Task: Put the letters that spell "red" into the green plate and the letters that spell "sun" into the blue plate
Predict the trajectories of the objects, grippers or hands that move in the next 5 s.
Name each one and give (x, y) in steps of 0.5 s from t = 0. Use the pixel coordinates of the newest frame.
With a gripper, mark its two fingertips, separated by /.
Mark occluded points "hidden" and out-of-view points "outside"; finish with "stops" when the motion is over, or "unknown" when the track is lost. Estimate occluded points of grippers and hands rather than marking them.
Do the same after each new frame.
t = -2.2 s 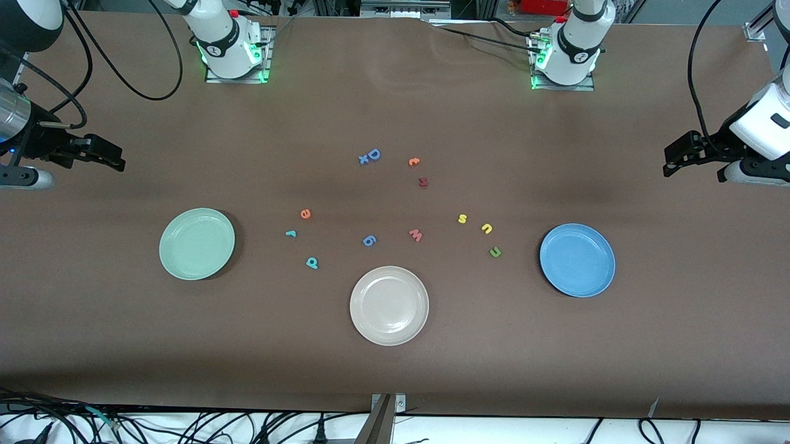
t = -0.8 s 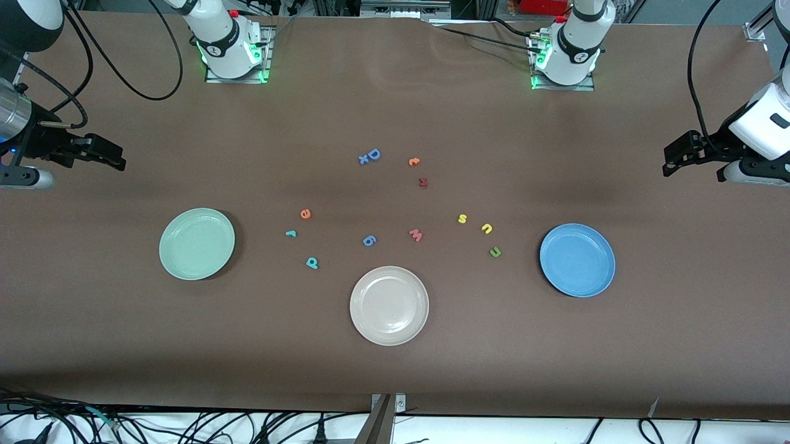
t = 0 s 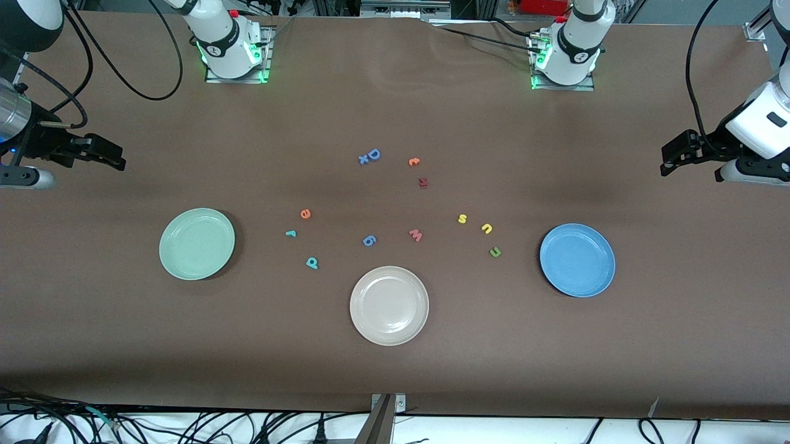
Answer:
robot's left gripper: (663, 171)/(712, 177) (656, 170)/(706, 177) (658, 169)/(708, 175) (659, 168)/(708, 174) (658, 167)/(707, 173) (656, 167)/(706, 173) (656, 166)/(705, 173) (655, 166)/(705, 172) (655, 165)/(704, 172) (634, 178)/(680, 185) (556, 206)/(594, 218)
robot's right gripper: (75, 164)/(122, 166) (75, 164)/(122, 166) (75, 164)/(122, 166) (75, 164)/(122, 166) (75, 163)/(121, 166) (74, 163)/(121, 166) (74, 163)/(121, 166) (74, 163)/(121, 166) (74, 163)/(121, 166) (75, 164)/(122, 166) (93, 170)/(139, 172)

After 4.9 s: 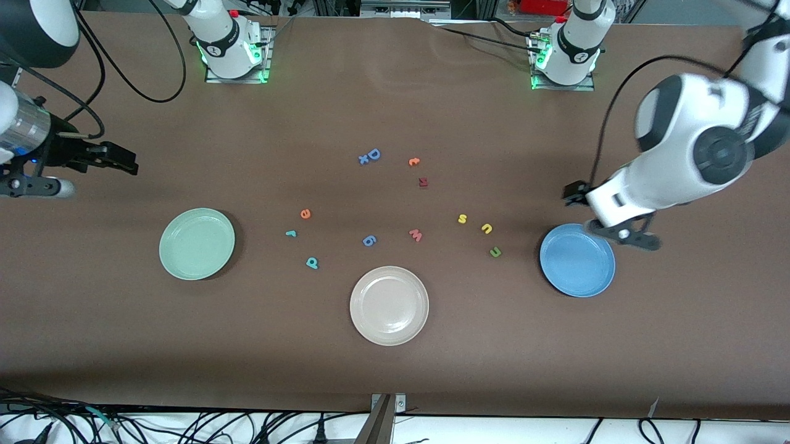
green letter u: (495, 252) (495, 252) (495, 252) (495, 252) hidden hidden hidden hidden hidden (568, 271) (568, 271)
robot's left gripper: (569, 202)/(608, 213) (514, 242)/(547, 252) (489, 252)/(519, 260) (484, 249)/(510, 257) (491, 252)/(502, 255) (491, 252)/(502, 254) (527, 262)/(539, 265) (562, 265)/(577, 270) (523, 250)/(555, 261) (489, 230)/(521, 236) (481, 216)/(512, 223)
robot's right gripper: (89, 169)/(135, 171) (140, 191)/(182, 194) (198, 218)/(236, 222) (226, 232)/(261, 236) (259, 234)/(290, 242) (269, 232)/(298, 243) (276, 230)/(304, 241) (278, 230)/(303, 240) (283, 232)/(299, 238) stops

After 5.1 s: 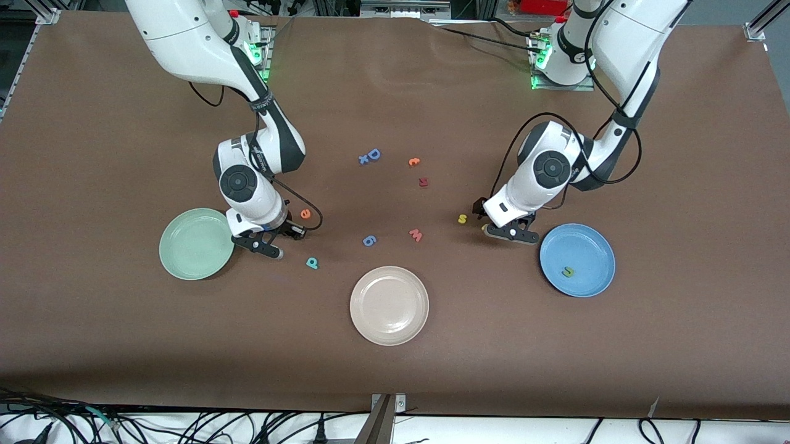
robot's left gripper: (479, 215)/(510, 222) (478, 219)/(507, 227) (477, 221)/(496, 227) (483, 227)/(493, 230) (525, 243)/(534, 246) (549, 246)/(559, 250) (526, 237)/(556, 251) (480, 220)/(511, 232) (447, 207)/(477, 217) (452, 210)/(480, 219) (457, 216)/(468, 219)
robot's right gripper: (286, 234)/(295, 237) (286, 233)/(295, 236) (281, 232)/(291, 236) (245, 236)/(255, 239) (204, 235)/(215, 237) (176, 235)/(196, 238) (189, 234)/(221, 240) (233, 232)/(263, 241) (272, 226)/(299, 238) (289, 217)/(315, 229) (292, 213)/(315, 225)

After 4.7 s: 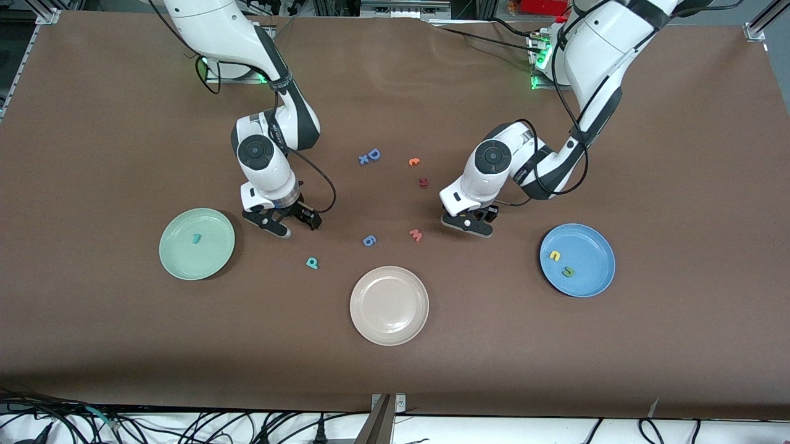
robot's left gripper: (452, 211)/(477, 219) (461, 218)/(468, 220) (483, 230)/(490, 232) (544, 248)/(551, 251) (577, 247)/(584, 252) (561, 240)/(586, 258) (554, 220)/(591, 239) (591, 215)/(633, 226) (642, 213)/(689, 223) (657, 197)/(703, 203) (638, 157)/(684, 162)
robot's right gripper: (288, 215)/(313, 228) (294, 214)/(315, 224) (298, 216)/(310, 222) (299, 217)/(308, 221) (300, 217)/(308, 221) (301, 216)/(309, 220) (302, 216)/(310, 219) (254, 227)/(264, 230) (202, 230)/(213, 231) (183, 231)/(208, 233) (206, 236)/(239, 242)

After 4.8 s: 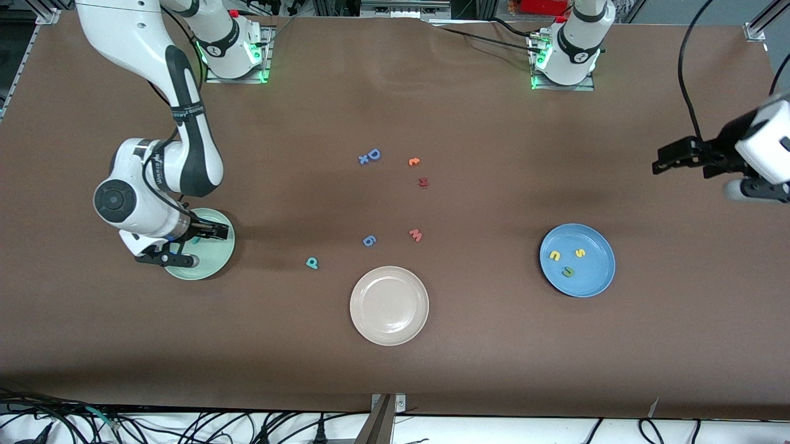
robot's left gripper: (655, 169)/(701, 173) (630, 144)/(677, 151) (633, 142)/(680, 145) (628, 135)/(676, 138) (631, 137)/(679, 140) (658, 150)/(704, 152) (651, 152)/(698, 154) (652, 149)/(698, 151) (637, 144)/(684, 149) (641, 157)/(691, 162) (644, 156)/(695, 161)
robot's right gripper: (188, 233)/(221, 237) (229, 241)/(260, 250) (266, 251)/(294, 264) (287, 255)/(315, 269) (297, 256)/(323, 269) (304, 261)/(318, 268) (305, 262)/(315, 267) (282, 262)/(293, 267) (229, 252)/(242, 254) (184, 243)/(198, 244) (172, 242)/(205, 245)

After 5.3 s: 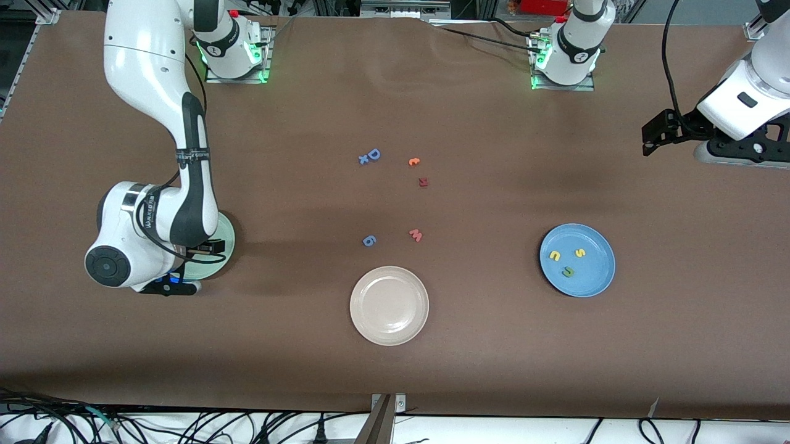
robot's left gripper: (646, 151)/(697, 156) (654, 152)/(705, 155) (664, 152)/(713, 155) stops
robot's right gripper: (182, 241)/(217, 243) (203, 233)/(239, 238) (231, 219)/(268, 225) (255, 198)/(293, 203) (200, 189)/(239, 191) (142, 179)/(186, 176) (102, 168)/(150, 167) (68, 162)/(116, 165) (61, 160)/(110, 164) (61, 158)/(108, 165) (55, 159)/(102, 165)

